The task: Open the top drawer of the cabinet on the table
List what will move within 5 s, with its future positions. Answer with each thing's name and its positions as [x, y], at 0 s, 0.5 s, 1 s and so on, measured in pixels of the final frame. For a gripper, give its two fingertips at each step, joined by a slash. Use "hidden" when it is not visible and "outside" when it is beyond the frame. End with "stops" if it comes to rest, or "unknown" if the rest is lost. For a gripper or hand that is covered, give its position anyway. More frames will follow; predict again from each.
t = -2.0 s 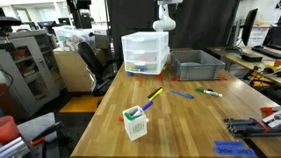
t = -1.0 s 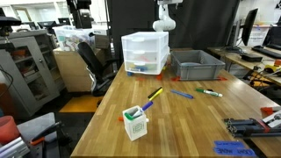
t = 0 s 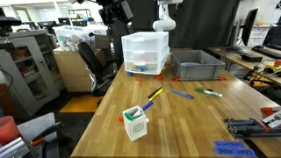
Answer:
gripper: [131, 34]/[118, 35] [134, 38]/[121, 39] [134, 38]/[120, 39] [131, 42]/[121, 38] [131, 47]/[125, 38] [131, 46]/[126, 36] [132, 45]/[130, 33] [133, 45]/[131, 34] [129, 43]/[128, 30] [132, 48]/[132, 35] [135, 50]/[134, 37]

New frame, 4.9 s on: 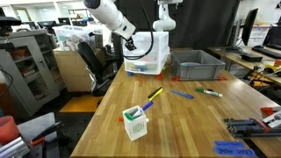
gripper: [135, 49]/[135, 35] [135, 55]/[133, 42] [136, 53]/[134, 40] [143, 49]/[141, 36] [143, 49]/[141, 36] [144, 45]/[143, 36] [146, 42]/[146, 36] [150, 33]/[150, 27] [144, 32]/[144, 27] [137, 43]/[138, 40] [136, 47]/[137, 37]

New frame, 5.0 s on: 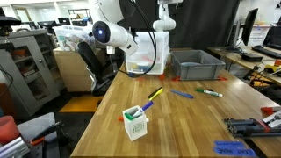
gripper: [136, 47]/[137, 37] [136, 47]/[136, 41] [137, 42]/[137, 42] [137, 49]/[137, 41] [137, 50]/[137, 37] [139, 47]/[139, 40] [141, 42]/[141, 40] [141, 42]/[141, 40] [141, 42]/[140, 40] [137, 43]/[137, 40] [135, 43]/[135, 41]

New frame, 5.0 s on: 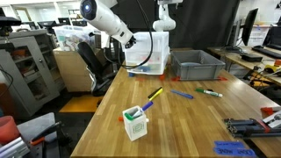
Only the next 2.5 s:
translucent white top drawer: [144, 43] [142, 44] [139, 45] stops

